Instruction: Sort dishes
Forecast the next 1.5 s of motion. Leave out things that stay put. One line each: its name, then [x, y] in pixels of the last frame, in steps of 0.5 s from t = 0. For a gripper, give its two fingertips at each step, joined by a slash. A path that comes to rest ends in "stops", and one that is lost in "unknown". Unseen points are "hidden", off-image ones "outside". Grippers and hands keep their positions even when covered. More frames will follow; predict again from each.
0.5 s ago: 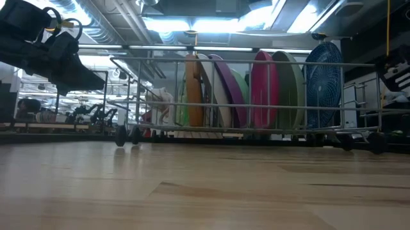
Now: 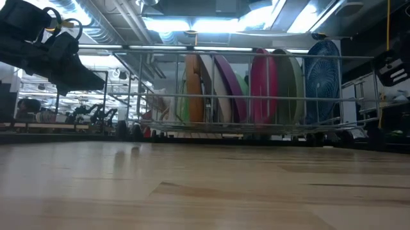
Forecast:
robot's right gripper: outside/[396, 40] outside outside outside

